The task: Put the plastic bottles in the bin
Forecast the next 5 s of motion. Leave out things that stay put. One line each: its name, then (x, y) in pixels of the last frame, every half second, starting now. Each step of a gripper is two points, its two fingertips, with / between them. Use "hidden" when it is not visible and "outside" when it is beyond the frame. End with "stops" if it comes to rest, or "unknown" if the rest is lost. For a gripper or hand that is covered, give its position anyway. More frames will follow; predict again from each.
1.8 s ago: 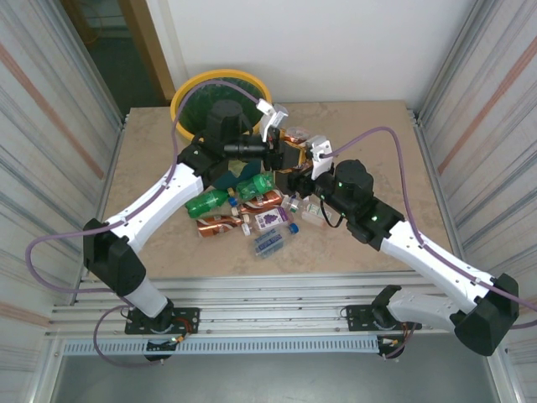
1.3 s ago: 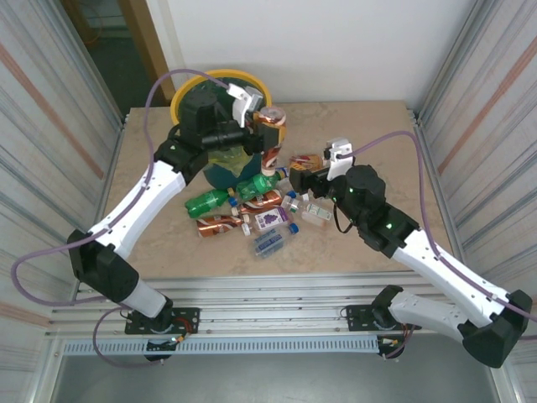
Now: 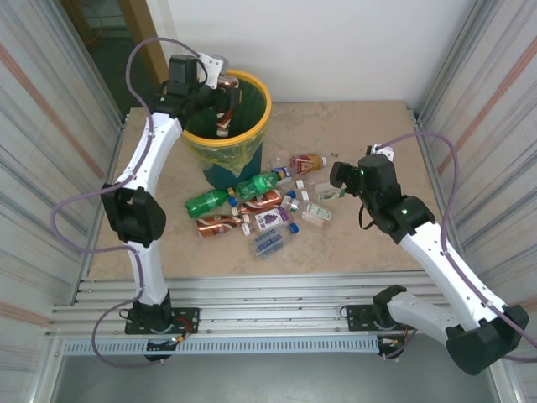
brown coffee bottle: (227, 104) (228, 120) (229, 137) (222, 139) (222, 139) (222, 139) (222, 139) (222, 139) hidden hidden hidden
clear square bottle with pale label: (312, 213) (312, 213) (312, 213) (313, 214) (313, 214) (313, 214) (312, 215) (308, 204) (301, 180) (292, 164) (283, 156)
robot's left gripper: (224, 89)/(237, 94) (228, 98)/(243, 103) (224, 99)/(244, 106) (211, 97)/(236, 105) (200, 102)/(226, 111) (194, 113)/(222, 119) (194, 113)/(222, 118) (194, 113)/(222, 118) (198, 116)/(225, 119) (231, 122)/(253, 128) (268, 129)/(285, 136)
robot's right gripper: (341, 167)/(372, 175) (312, 192)/(340, 191) (299, 203)/(324, 198) (292, 204)/(317, 198) (298, 215)/(323, 207) (302, 224)/(326, 217) (305, 227)/(320, 222) (303, 221)/(317, 216) (301, 200)/(315, 195) (285, 178)/(299, 171) (278, 175)/(292, 167)

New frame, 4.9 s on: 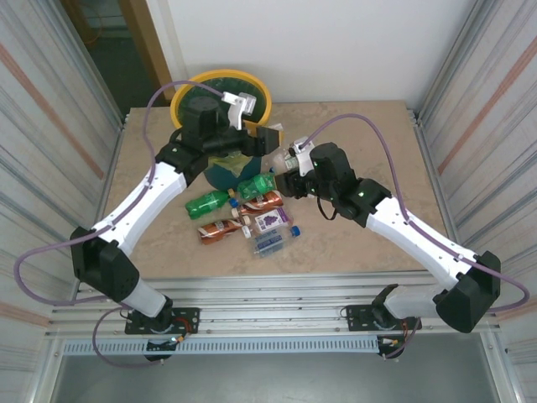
clear square bottle with pale label: (284, 157) (280, 153) (277, 150) (259, 128) (231, 93) (219, 85) (225, 105) (227, 117) (227, 132) (231, 137) (231, 137)
robot's left gripper: (264, 128)/(282, 135) (279, 132)/(286, 135) (280, 130)/(286, 133) (263, 111)/(270, 114) (219, 67)/(228, 70) (206, 64)/(215, 65) (214, 82)/(223, 82) (217, 95)/(227, 95) (213, 96)/(232, 96) (207, 82)/(229, 83) (189, 74)/(216, 79)
robot's right gripper: (279, 176)/(293, 168) (277, 172)/(292, 164) (272, 169)/(296, 157) (278, 162)/(308, 148) (296, 156)/(329, 149) (311, 158)/(344, 158) (326, 161)/(357, 169) (324, 165)/(354, 173) (325, 164)/(355, 174) (327, 168)/(356, 179) (317, 179)/(345, 192)

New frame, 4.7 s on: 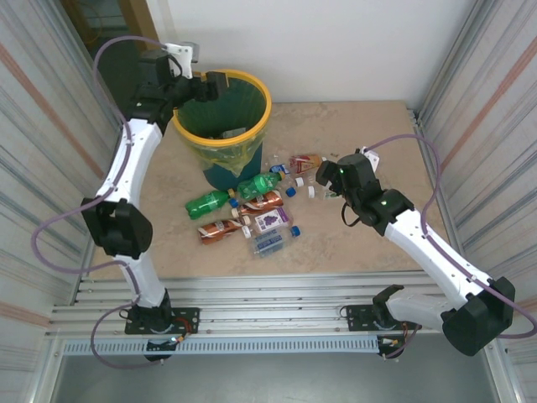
clear water bottle with blue cap: (274, 242) (274, 242) (274, 242) (274, 242) (274, 242) (274, 243) (282, 235) (301, 215) (321, 194) (335, 172) (312, 157)
robot's left gripper: (201, 75)/(224, 77) (185, 84)/(212, 88) (172, 108)/(203, 112) (171, 118)/(202, 122) (175, 123)/(205, 126) (176, 123)/(205, 125) (176, 123)/(205, 125) (177, 123)/(206, 125) (221, 130)/(245, 140) (278, 155)/(296, 176) (294, 163)/(309, 184)
robot's right gripper: (327, 169)/(355, 182) (308, 188)/(336, 200) (294, 206)/(323, 218) (278, 220)/(306, 232) (267, 227)/(293, 241) (265, 232)/(286, 244) (272, 234)/(291, 245) (282, 232)/(295, 240) (312, 189)/(326, 196) (332, 155)/(347, 161) (306, 139)/(319, 144)

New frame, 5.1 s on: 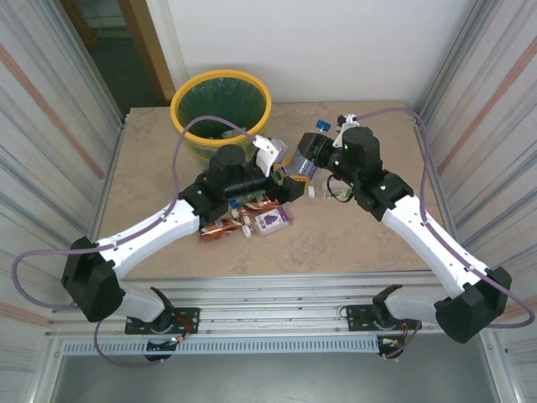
clear water bottle with blue cap: (307, 154) (294, 151) (289, 148) (276, 139) (255, 121) (234, 105) (213, 88) (209, 89) (216, 95) (219, 101) (223, 126)
robot's left gripper: (292, 160)/(308, 180) (291, 161)/(305, 173) (288, 157)/(299, 167) (278, 150)/(289, 160) (250, 123)/(264, 132) (214, 88)/(230, 97) (202, 95)/(216, 103) (202, 99)/(216, 107) (208, 104)/(221, 112) (210, 111)/(223, 118) (207, 103)/(226, 115)
robot's right gripper: (303, 138)/(316, 143) (284, 137)/(296, 140) (278, 137)/(299, 141) (281, 126)/(306, 130) (310, 121)/(337, 126) (320, 134)/(350, 142) (319, 138)/(348, 146) (323, 141)/(353, 151) (329, 149)/(358, 159) (331, 159)/(359, 170) (332, 158)/(359, 167)

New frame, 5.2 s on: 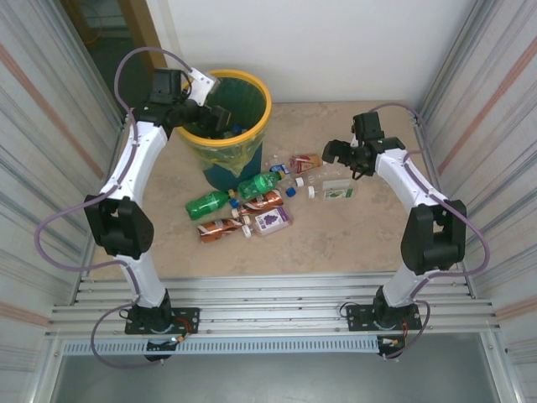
clear square bottle with green and white label: (333, 190) (333, 190) (333, 191) (332, 194) (326, 205) (324, 210) (324, 210) (323, 211) (320, 214) (318, 216) (312, 207)
robot's left gripper: (207, 102)/(226, 114) (193, 88)/(220, 104) (193, 105)/(221, 119) (192, 116)/(221, 126) (193, 120)/(221, 128) (193, 125)/(221, 132) stops
robot's right gripper: (329, 156)/(356, 164) (323, 156)/(349, 163) (325, 160)/(349, 168) (325, 174)/(350, 183) (312, 191)/(338, 197) (310, 200)/(337, 204) (319, 193)/(345, 196) (314, 203)/(340, 205) (306, 218)/(333, 218) (309, 229)/(328, 227) (308, 230)/(327, 226)

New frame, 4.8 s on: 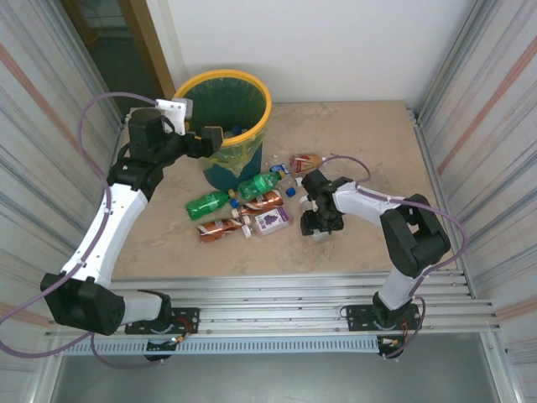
clear square bottle with green and white label: (316, 219) (304, 184) (285, 160) (266, 155) (264, 152) (252, 132) (218, 92) (220, 98) (229, 113) (235, 124) (239, 130)
robot's left gripper: (190, 125)/(219, 130) (195, 126)/(221, 128) (229, 131)/(250, 137) (256, 134)/(267, 139) (260, 134)/(266, 137) (238, 108)/(246, 111) (192, 62)/(201, 62) (205, 80)/(213, 78) (217, 92)/(225, 90) (211, 88)/(229, 87) (193, 72)/(217, 73)
robot's right gripper: (309, 231)/(327, 228) (301, 203)/(321, 199) (276, 176)/(295, 169) (261, 172)/(280, 161) (261, 171)/(280, 160) (267, 166)/(298, 151) (287, 160)/(320, 152) (296, 160)/(329, 158) (302, 162)/(334, 165) (305, 163)/(336, 167) (307, 164)/(338, 168)

